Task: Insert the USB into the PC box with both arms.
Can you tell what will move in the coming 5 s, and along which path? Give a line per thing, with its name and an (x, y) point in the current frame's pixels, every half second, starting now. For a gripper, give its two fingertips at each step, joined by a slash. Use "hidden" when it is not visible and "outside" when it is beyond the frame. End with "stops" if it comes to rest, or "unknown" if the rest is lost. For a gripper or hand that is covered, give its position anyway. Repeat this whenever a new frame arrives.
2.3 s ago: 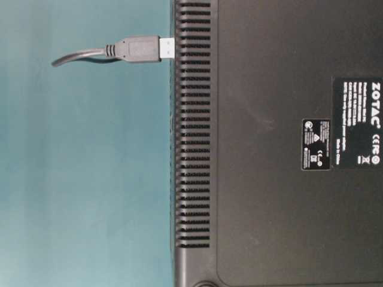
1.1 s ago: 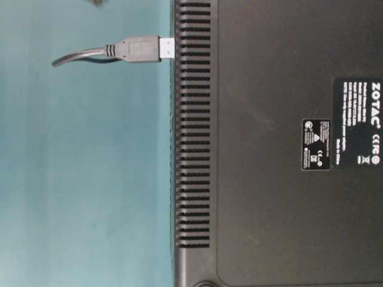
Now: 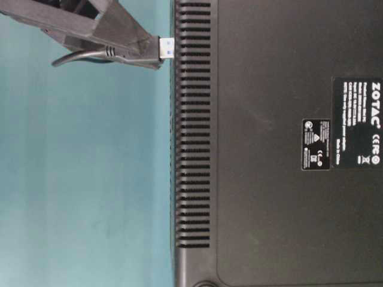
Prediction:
black USB cable plug: (144, 49) (143, 50) (126, 58) (111, 87) (120, 114) (137, 123) (137, 126) (138, 126) (142, 124) (147, 125) (147, 125)
black gripper: (147, 50)/(158, 63) (153, 51)/(155, 62) (135, 59)/(137, 67) (120, 89)/(123, 93) (130, 115)/(133, 117) (147, 126)/(149, 126) (148, 129)/(150, 128) (149, 129)/(151, 128) (154, 126)/(155, 126) (154, 128)/(156, 127) (142, 128)/(147, 126)

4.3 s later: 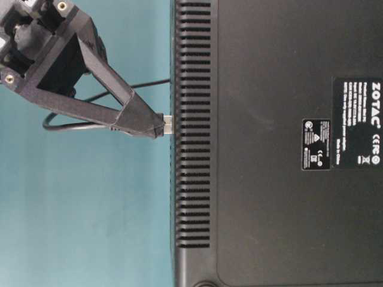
black gripper: (159, 129)/(160, 127) (147, 128)/(150, 126) (134, 128)/(141, 125) (124, 128)/(133, 125) (123, 129)/(130, 126) (121, 130)/(127, 128) (123, 129)/(129, 128) (126, 127)/(131, 128) (131, 126)/(135, 127) (137, 126)/(141, 126) (144, 126)/(147, 126)

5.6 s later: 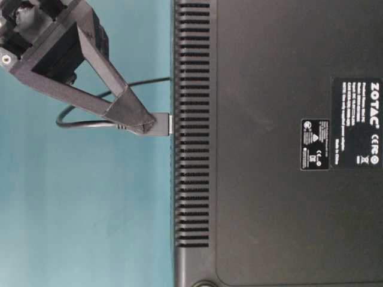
black gripper: (150, 125)/(152, 125) (135, 126)/(140, 124) (120, 127)/(128, 124) (117, 131)/(123, 128) (114, 135)/(119, 131) (112, 137)/(116, 133) (112, 136)/(116, 132) (112, 136)/(117, 133) (114, 132)/(119, 129) (118, 124)/(123, 122) (115, 96)/(120, 93)

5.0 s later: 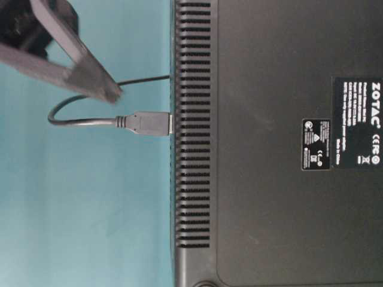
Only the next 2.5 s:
black gripper: (115, 96)/(120, 93) (104, 56)/(110, 55) (107, 15)/(114, 15) (111, 0)/(116, 2) outside outside

